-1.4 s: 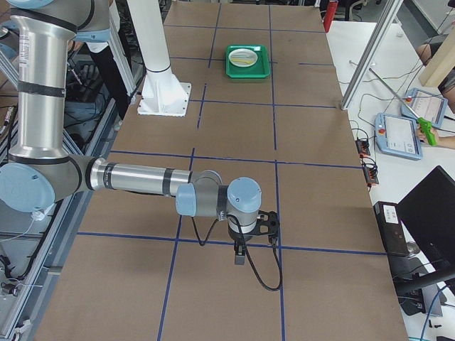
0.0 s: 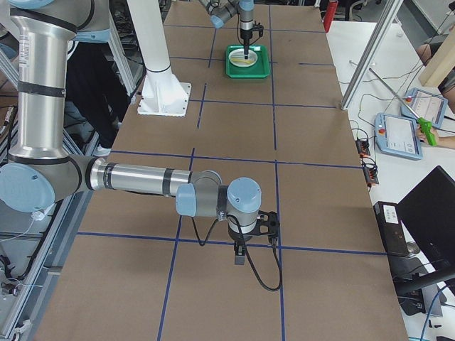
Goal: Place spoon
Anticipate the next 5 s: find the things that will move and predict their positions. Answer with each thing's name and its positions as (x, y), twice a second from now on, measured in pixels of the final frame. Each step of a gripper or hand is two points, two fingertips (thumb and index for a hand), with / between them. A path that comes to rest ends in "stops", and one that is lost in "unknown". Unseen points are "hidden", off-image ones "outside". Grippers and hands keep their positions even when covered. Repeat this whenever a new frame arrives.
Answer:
yellow spoon: (242, 61) (242, 61) (242, 61) (242, 61) (242, 61) (243, 57) (244, 51) (245, 57) (247, 64) (247, 68) (246, 70)
right gripper: (246, 59)/(246, 56) (244, 61)/(244, 59) (244, 62)/(244, 60) (243, 63)/(243, 60) (243, 63)/(243, 61) (244, 58)/(244, 57) (245, 52)/(245, 51) (246, 58)/(246, 57) (248, 64)/(248, 63) (248, 69)/(248, 67) (247, 71)/(247, 70)
hand on the left: outside outside outside outside outside outside (97, 93)/(93, 95) (99, 99)/(95, 102) (101, 106)/(97, 108) outside outside

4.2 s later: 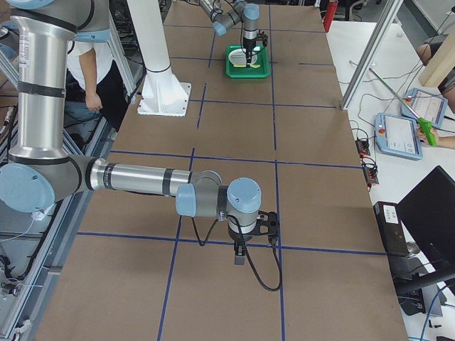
right gripper: (248, 67)/(248, 65) (247, 70)/(247, 68) (246, 72)/(246, 70) (249, 64)/(249, 62) (257, 45)/(257, 43) outside outside outside outside outside outside

